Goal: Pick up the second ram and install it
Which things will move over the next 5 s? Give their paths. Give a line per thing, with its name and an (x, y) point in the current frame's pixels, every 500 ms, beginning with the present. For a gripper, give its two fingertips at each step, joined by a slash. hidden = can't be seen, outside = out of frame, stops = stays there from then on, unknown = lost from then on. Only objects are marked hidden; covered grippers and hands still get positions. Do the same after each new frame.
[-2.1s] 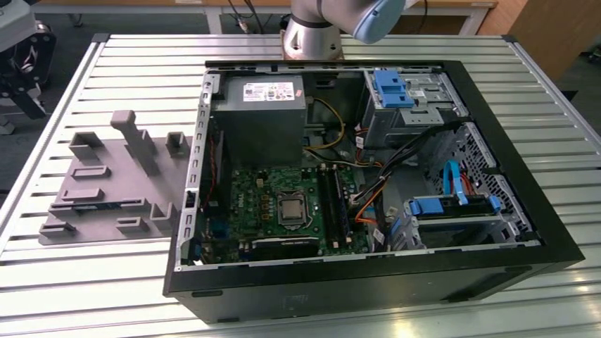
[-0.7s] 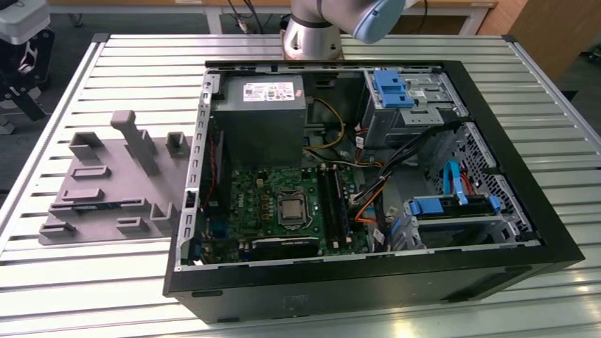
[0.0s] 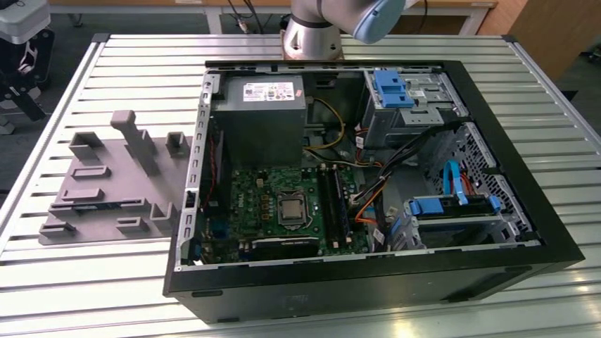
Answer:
gripper: (42, 132)/(41, 132) (42, 132)/(41, 132) (42, 132)/(41, 132) (41, 132)/(41, 133) (42, 133)/(41, 134) (42, 135)/(42, 135) (43, 136)/(42, 136) (42, 136)/(42, 137) (43, 138)/(43, 138) (45, 141)/(45, 141) (47, 144)/(47, 144)

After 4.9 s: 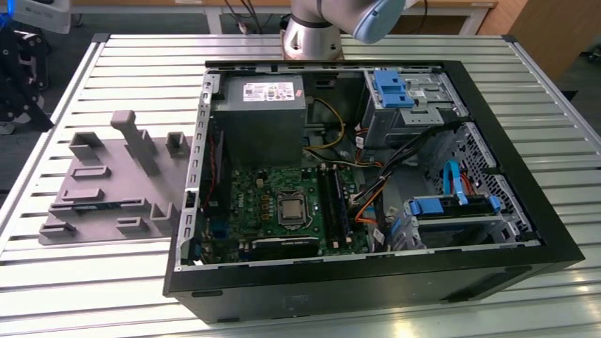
gripper: (47, 143)/(47, 144) (49, 146)/(49, 147) (51, 149)/(51, 149) (51, 149)/(51, 149) (51, 149)/(51, 150) (54, 152)/(53, 153) (59, 154)/(56, 160) (65, 154)/(58, 170) (67, 159)/(60, 175) (70, 163)/(63, 179) (70, 163)/(64, 179)

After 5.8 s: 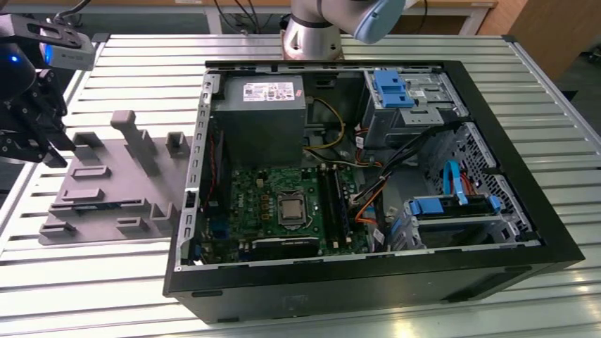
gripper: (71, 163)/(64, 179) (72, 166)/(65, 182) (74, 171)/(68, 187) (76, 174)/(70, 190) (79, 178)/(73, 194) (80, 179)/(74, 195) (80, 179)/(74, 195) stops

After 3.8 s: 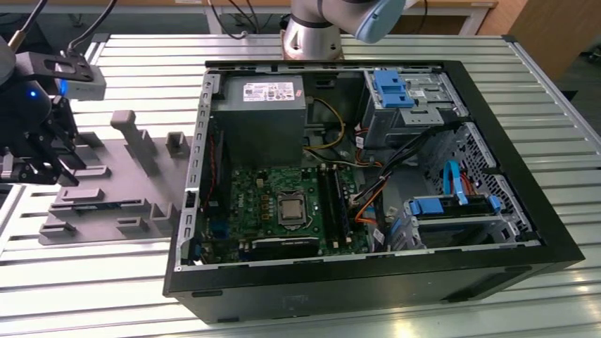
gripper: (81, 181)/(75, 196) (82, 181)/(76, 197) (83, 182)/(77, 198) (84, 183)/(78, 199) (84, 184)/(78, 199) (85, 184)/(79, 200) (86, 185)/(80, 200) (86, 186)/(80, 202) (88, 189)/(82, 205) (90, 193)/(85, 209) (92, 195)/(86, 211)

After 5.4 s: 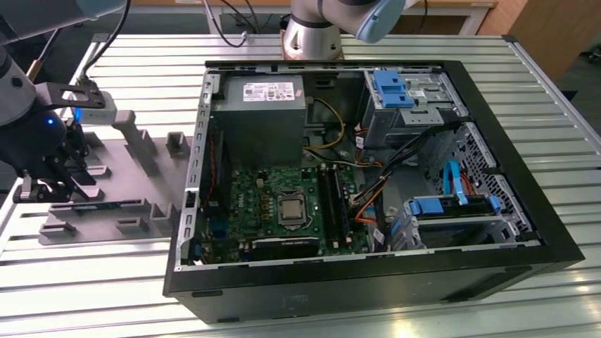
gripper: (91, 195)/(86, 211) (87, 197)/(82, 212) (86, 197)/(81, 212) (86, 197)/(81, 212) (85, 197)/(80, 212) (85, 199)/(80, 214) (88, 202)/(83, 217) (91, 204)/(86, 219) (93, 206)/(88, 221) stops

